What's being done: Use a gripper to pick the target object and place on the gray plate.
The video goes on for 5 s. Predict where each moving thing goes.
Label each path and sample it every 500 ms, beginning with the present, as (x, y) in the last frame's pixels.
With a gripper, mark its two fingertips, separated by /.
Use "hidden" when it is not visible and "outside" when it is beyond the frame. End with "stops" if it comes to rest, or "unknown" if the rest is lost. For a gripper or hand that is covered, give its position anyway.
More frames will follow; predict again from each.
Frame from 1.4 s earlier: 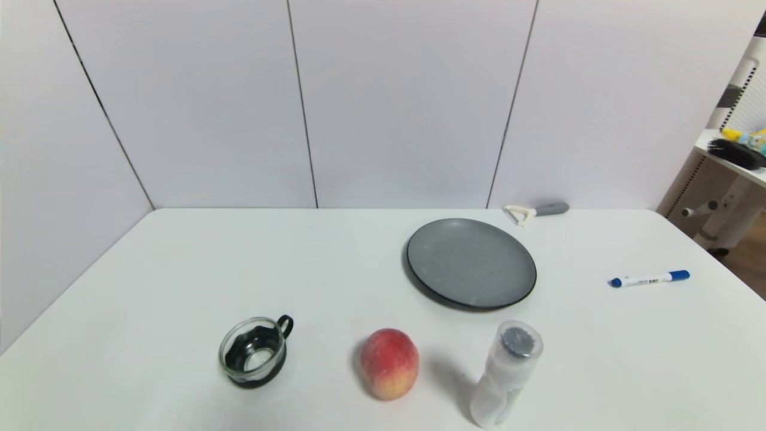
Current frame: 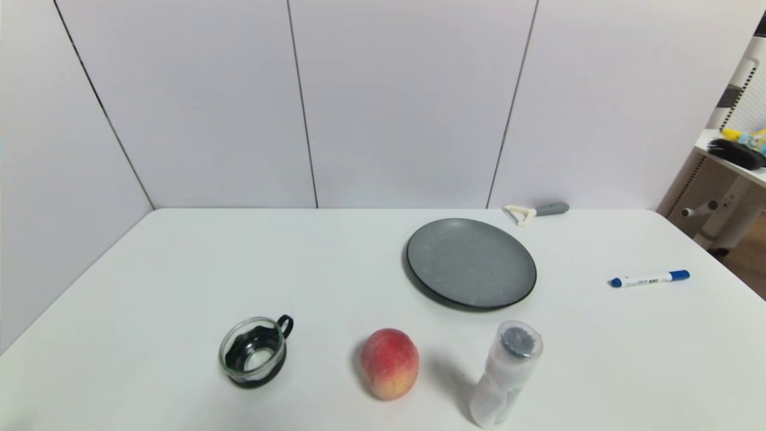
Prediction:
red peach: (389, 364) (389, 364) (389, 364) (389, 364) (389, 364) (389, 365) (390, 366) (414, 314) (447, 242) (470, 224) (469, 241)
robot's left gripper: outside (14, 231)/(86, 301) (275, 238)/(282, 310) (374, 305)/(375, 385) (391, 325)/(391, 404) (398, 335)/(399, 410) (397, 346)/(399, 403) (409, 323)/(412, 374) (447, 222)/(462, 260) (468, 209)/(486, 241) (466, 228)/(484, 258)

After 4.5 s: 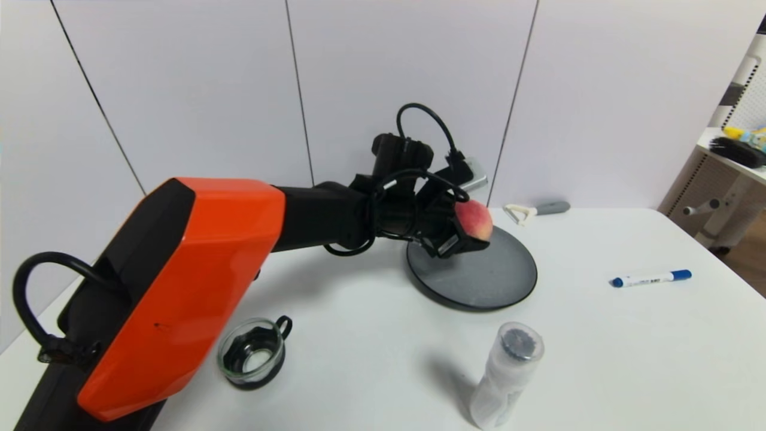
red peach: (470, 223) (469, 241) stops
robot's left gripper: (468, 208)/(486, 240) (466, 227)/(484, 257) (464, 228)/(484, 264) (456, 218)/(479, 259) (379, 208)/(401, 261) (209, 251)/(231, 342) outside/(50, 422) outside outside stops

